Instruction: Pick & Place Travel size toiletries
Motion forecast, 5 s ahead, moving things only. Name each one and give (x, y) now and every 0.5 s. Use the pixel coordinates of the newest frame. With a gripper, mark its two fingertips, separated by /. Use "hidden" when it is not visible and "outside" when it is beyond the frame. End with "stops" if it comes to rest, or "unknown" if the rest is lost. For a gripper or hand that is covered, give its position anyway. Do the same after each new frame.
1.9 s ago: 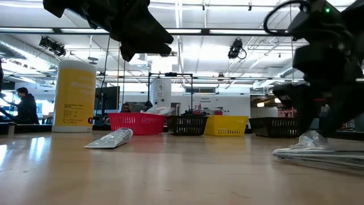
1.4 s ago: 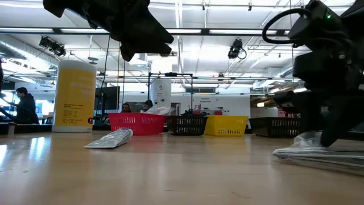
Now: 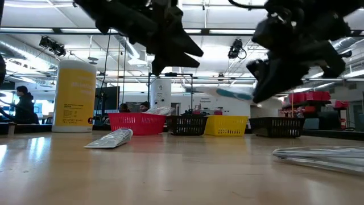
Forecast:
plastic-wrapped blue and white toothbrush: (243, 96) (211, 92) (197, 88) (193, 84) (192, 86) (175, 84) (159, 85) (151, 98) (148, 109) (150, 110) (153, 111)
robot's left gripper: (198, 65)/(201, 54) (193, 78)/(197, 68) (183, 89)/(186, 84) (180, 92)/(182, 89) (180, 91)/(181, 91) (171, 93)/(172, 92) (151, 82)/(151, 82) (146, 106)/(147, 106) (139, 114)/(140, 113) (143, 107)/(148, 106) (150, 104)/(154, 103)
robot's right gripper: (255, 102)/(253, 102) (218, 96)/(217, 95) (207, 90)/(207, 90) (199, 84)/(199, 83) (201, 85)/(200, 84) (205, 89)/(204, 88) (215, 96)/(214, 93) stops

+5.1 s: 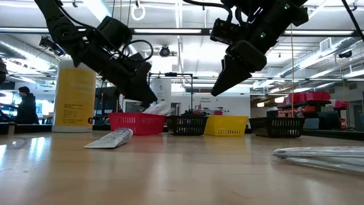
plastic-wrapped dark razor: (322, 158) (322, 158) (322, 158) (322, 158) (321, 157) (320, 155) (318, 149) (241, 129) (209, 117) (189, 109) (188, 109)
robot's left gripper: (153, 103)/(157, 101) (162, 97)/(167, 90) (152, 102)/(158, 92) (152, 101)/(159, 92) (152, 101)/(159, 91) (152, 101)/(159, 92) (154, 98)/(161, 88) (171, 69)/(173, 57) (185, 95)/(188, 88) (179, 106)/(181, 104) (179, 106)/(179, 106)
robot's right gripper: (214, 94)/(213, 92) (218, 93)/(216, 96) (247, 101)/(243, 110) (302, 96)/(289, 115) (329, 162)/(311, 167) (337, 169)/(317, 164) (310, 154)/(305, 154) (235, 132)/(234, 131) (193, 113)/(193, 113) (184, 106)/(184, 106) (184, 106)/(184, 107)

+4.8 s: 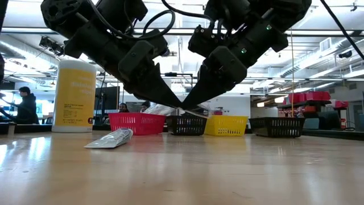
plastic-wrapped dark razor: (188, 109) (189, 109) (190, 97) (186, 102) (184, 114) (184, 118) hidden hidden hidden hidden hidden
robot's left gripper: (179, 106)/(180, 105) (179, 106)/(179, 106) (194, 88)/(195, 88) (181, 98)/(182, 98) (178, 112)/(179, 112) (178, 112)/(182, 112) (184, 100)/(188, 98) (141, 116)/(147, 110) (115, 119)/(127, 112) (114, 125)/(126, 119) (110, 137)/(125, 133)
robot's right gripper: (184, 106)/(184, 106) (189, 111)/(189, 112) (241, 89)/(239, 89) (248, 84)/(247, 84) (244, 82)/(243, 82) stops

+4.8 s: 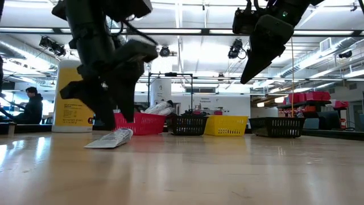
small white toothpaste tube: (111, 139) (102, 138) (97, 138) (163, 99) (206, 71) (211, 64) (212, 63) (225, 71) (248, 85) (267, 101) (279, 118)
robot's left gripper: (114, 127)/(130, 121) (110, 142)/(125, 137) (111, 142)/(118, 141) (176, 106)/(183, 102) (210, 62)/(217, 57) (208, 59)/(215, 55) (209, 54)/(216, 50) (208, 55)/(215, 50) (204, 62)/(215, 56) (202, 65)/(213, 59) (203, 65)/(214, 60)
robot's right gripper: (244, 80)/(243, 82) (243, 80)/(243, 82) (242, 79)/(242, 82) (230, 78)/(229, 86) (213, 64)/(216, 78) (209, 65)/(213, 75) (210, 70)/(212, 74) (211, 71)/(211, 72) (228, 87)/(228, 87) (277, 112)/(277, 112) (279, 119)/(283, 119)

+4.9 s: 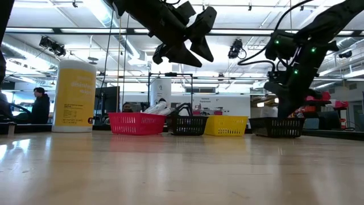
robot's left gripper: (202, 65)/(213, 60) (201, 61)/(210, 58) (159, 25)/(160, 25) (117, 25)/(117, 25) (96, 16)/(96, 16) (96, 29)/(96, 29) (96, 36)/(96, 36) stops
robot's right gripper: (279, 118)/(282, 118) (268, 105)/(271, 106) (260, 55)/(260, 55) (283, 18)/(283, 18) (295, 21)/(295, 21) (287, 41)/(287, 41) (281, 52)/(281, 53) stops

